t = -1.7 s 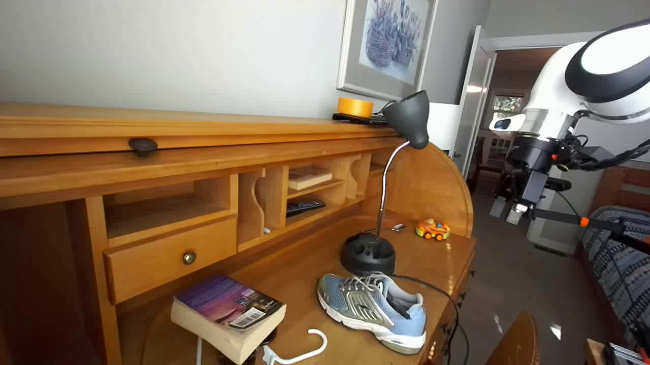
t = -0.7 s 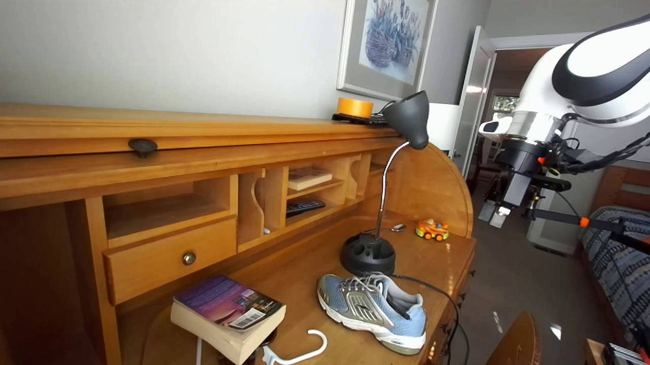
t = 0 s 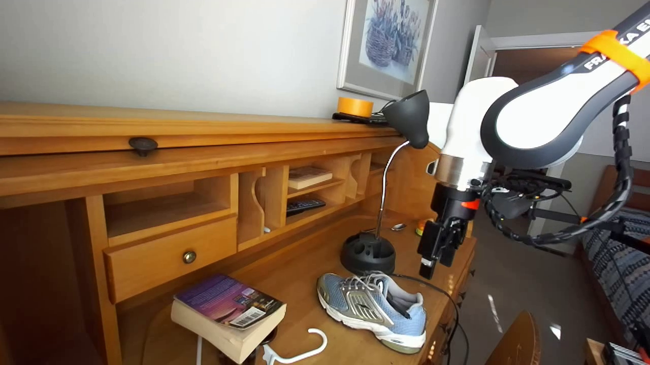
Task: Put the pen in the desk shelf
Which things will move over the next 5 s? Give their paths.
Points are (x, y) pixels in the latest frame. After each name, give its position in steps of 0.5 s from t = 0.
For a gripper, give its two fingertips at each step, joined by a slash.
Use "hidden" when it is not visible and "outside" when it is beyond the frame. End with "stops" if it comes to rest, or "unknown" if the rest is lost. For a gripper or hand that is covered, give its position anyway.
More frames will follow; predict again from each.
gripper: (444, 265)/(427, 277) (425, 278)/(401, 291) (413, 291)/(387, 305) (405, 300)/(380, 315) (397, 308)/(374, 323) (389, 311)/(373, 321) (384, 311)/(372, 319) (380, 313)/(375, 316) (380, 310)/(372, 315) (389, 304)/(366, 315) (400, 311)/(373, 323)

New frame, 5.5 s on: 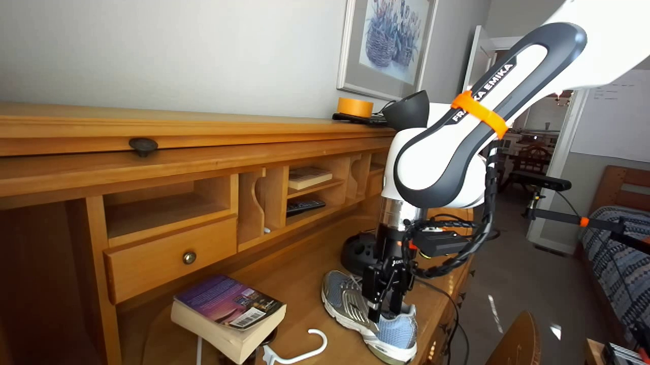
dark grey pen: hidden hidden hidden hidden hidden (377, 272) (355, 255) (337, 247) (331, 234) (321, 231) (310, 227)
blue and grey running shoe: (370, 315) (366, 316) (362, 317) (357, 318) (351, 319) (345, 320) stops
gripper: (395, 311)/(375, 320) (387, 317)/(383, 319) (386, 315)/(382, 316) (390, 299)/(387, 300) (403, 282)/(401, 283) (409, 267)/(408, 269) (382, 248)/(382, 251) (361, 245)/(361, 250) (354, 234)/(353, 239) (345, 236)/(343, 240) (334, 230)/(332, 235)

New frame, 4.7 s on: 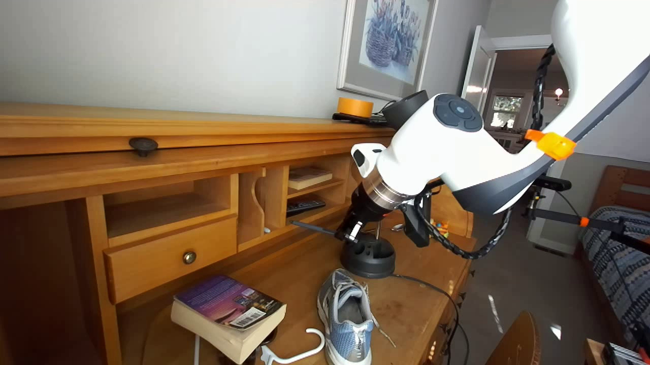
dark grey pen: (317, 229) (304, 225) (289, 228) (277, 226) (270, 222) (263, 217) (260, 215) hidden hidden hidden (263, 220)
gripper: (340, 232)/(338, 237) (327, 229)/(326, 233) (312, 230)/(311, 235) (297, 230)/(296, 234) (288, 227)/(286, 232) (283, 223)/(280, 227) (280, 221)/(277, 224) (275, 223)/(272, 227) (278, 216)/(266, 231) (276, 220)/(267, 229) (278, 221)/(278, 222)

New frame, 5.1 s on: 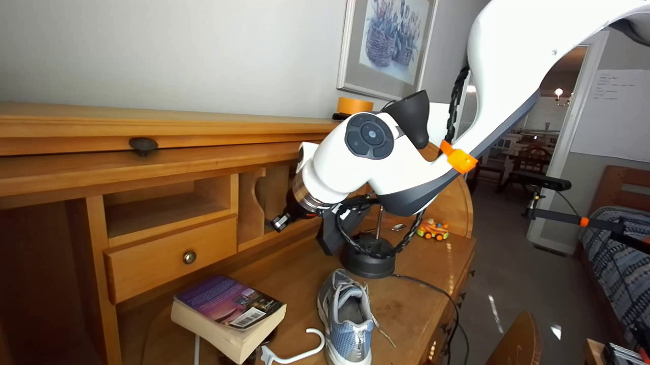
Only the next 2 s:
gripper: (282, 221)/(282, 222) (310, 250)/(309, 251) (344, 291)/(344, 291) (340, 281)/(340, 282) (367, 262)/(359, 267)

